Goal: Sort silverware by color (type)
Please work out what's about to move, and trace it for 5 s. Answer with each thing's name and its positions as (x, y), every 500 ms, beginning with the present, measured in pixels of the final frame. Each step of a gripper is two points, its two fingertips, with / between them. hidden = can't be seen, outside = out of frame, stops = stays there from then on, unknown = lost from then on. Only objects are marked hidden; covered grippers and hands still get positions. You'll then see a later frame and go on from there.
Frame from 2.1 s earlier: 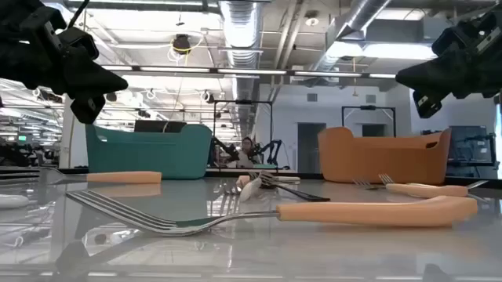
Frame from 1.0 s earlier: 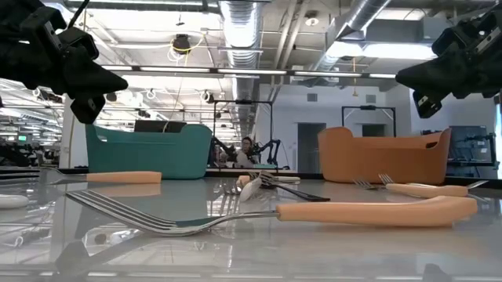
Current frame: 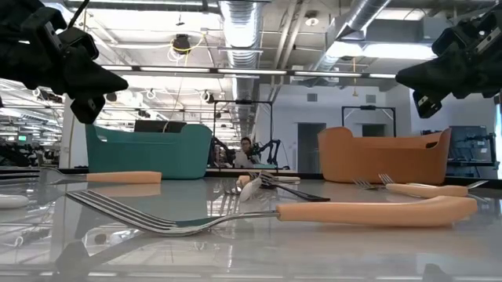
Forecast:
orange-handled fork: (413, 189) (413, 189) (413, 189) (413, 189) (413, 189) (413, 189) (413, 189) (407, 175) (390, 140) (373, 105) (369, 100)
robot's left gripper: (127, 85)/(127, 85) (128, 86)/(128, 86) (136, 91)/(136, 91) (138, 73)/(138, 73) (159, 89)/(160, 90) (163, 87)/(162, 88) (161, 94)/(160, 94) (161, 94)/(160, 94) (161, 95)/(161, 95) (160, 99)/(160, 99) (159, 100)/(159, 100)
robot's right gripper: (399, 80)/(396, 84) (395, 62)/(392, 65) (385, 53)/(383, 56) (364, 59)/(363, 65) (361, 109)/(369, 116) (372, 162)/(386, 163) (384, 180)/(398, 178) (379, 192)/(391, 192) (357, 175)/(359, 175) (321, 83)/(322, 84) (354, 104)/(353, 103)

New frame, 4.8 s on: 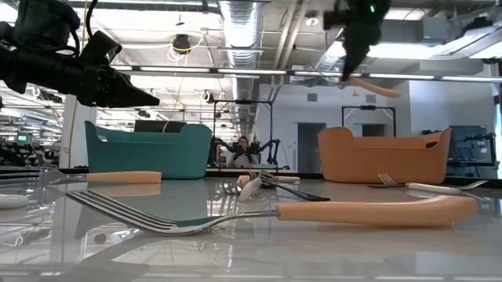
orange-handled fork: (363, 85) (377, 122) hidden hidden hidden hidden hidden hidden hidden hidden hidden
robot's left gripper: (159, 102)/(159, 102) (159, 103)/(159, 103) (159, 103)/(159, 103) (159, 102)/(159, 102) (160, 101)/(159, 97) (167, 83)/(161, 74) (149, 99)/(134, 83) (5, 126)/outside outside outside outside
robot's right gripper: (344, 83)/(344, 83) (362, 127)/(361, 127) (371, 149)/(370, 149) (377, 122)/(376, 121) (366, 72)/(364, 76) (351, 63)/(345, 68) (346, 72)/(338, 75) (320, 61)/(313, 62) (320, 62)/(313, 63) (320, 62)/(314, 63) (324, 66)/(317, 67)

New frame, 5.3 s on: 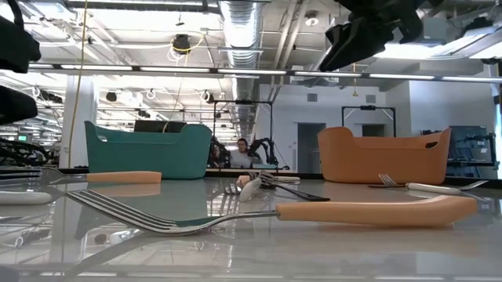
white-handled fork: (21, 198) (82, 130) (169, 78) (160, 107) (151, 133) hidden hidden hidden hidden hidden hidden
robot's left gripper: outside (80, 131)/(76, 130) (173, 80)/(171, 80) (165, 102)/(165, 102) (153, 138)/(153, 138) (152, 147)/(151, 148) (143, 132)/(141, 134) (145, 109)/(143, 101) (178, 110)/(167, 102) (182, 94)/(169, 80) (43, 64)/outside
robot's right gripper: (328, 70)/(321, 71) (337, 77)/(329, 78) (337, 77)/(329, 78) (337, 77)/(329, 78) (337, 76)/(329, 78) (334, 77)/(327, 78) (334, 78)/(328, 80) (334, 78)/(328, 80) (337, 80)/(330, 82) (343, 77)/(336, 81) (329, 64)/(323, 68)

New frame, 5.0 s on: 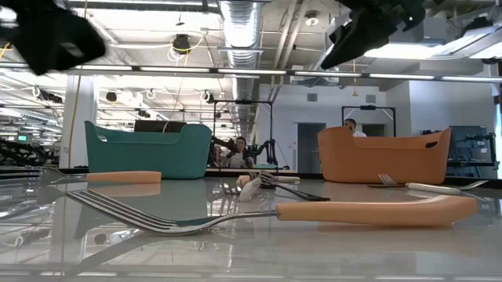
black fork: hidden hidden hidden hidden hidden hidden (163, 62) (218, 73) (228, 76) (239, 80) (249, 77)
robot's left gripper: (43, 64)/outside outside outside outside outside outside (192, 46)/(192, 46) (240, 64)/(240, 64) (249, 64)/(249, 64) (251, 70)/(251, 70) (241, 72)/(245, 77)
robot's right gripper: (329, 64)/(323, 68) (315, 49)/(312, 55) (313, 43)/(310, 52) (321, 32)/(316, 41) (334, 36)/(327, 45) (332, 38)/(325, 47) (296, 16)/(293, 25) (261, 36)/(263, 43) (262, 39)/(271, 49) (263, 49)/(270, 56) (279, 40)/(279, 40)

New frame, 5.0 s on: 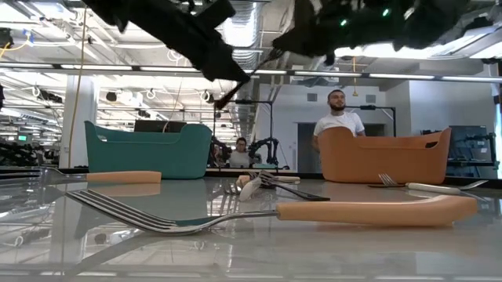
robot's left gripper: (244, 73)/(248, 78) (226, 58)/(217, 54) (235, 56)/(230, 51) (233, 57)/(228, 52) (236, 50)/(229, 46) (235, 53)/(230, 46) (236, 52)/(230, 47) (224, 71)/(215, 67) (207, 87)/(199, 82) (208, 86)/(201, 82) (215, 80)/(208, 77)
robot's right gripper: (275, 43)/(275, 43) (369, 13)/(369, 14) outside outside outside outside outside (426, 67)/(432, 80) (396, 143)/(405, 143) (409, 180)/(419, 178) (404, 192)/(418, 191)

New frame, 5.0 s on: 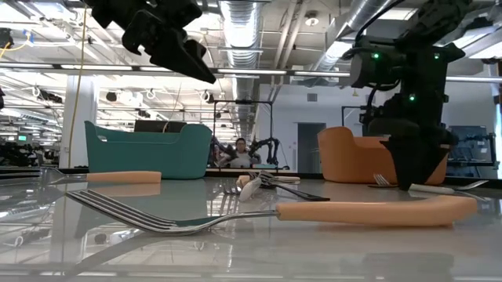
white-handled fork: (415, 186) (403, 186) (355, 152) (329, 127) (310, 106) (297, 96) (291, 95) (265, 96) (187, 96) (152, 108) (146, 128)
robot's left gripper: (215, 80)/(207, 77) (212, 85)/(205, 79) (245, 92)/(249, 78) (285, 111)/(295, 98) (282, 94)/(293, 81) (279, 92)/(290, 79) (280, 87)/(287, 79) (277, 75)/(277, 75) (194, 60)/(194, 60) (159, 99)/(159, 99) (162, 127)/(162, 127)
robot's right gripper: (404, 193)/(418, 192) (402, 193)/(406, 192) (355, 155)/(357, 155) (317, 116)/(320, 118) (306, 99)/(308, 101) (293, 100)/(296, 102) (291, 95)/(293, 97) (299, 97)/(304, 101) (317, 88)/(320, 93) (316, 90)/(319, 95) (320, 92)/(323, 98)

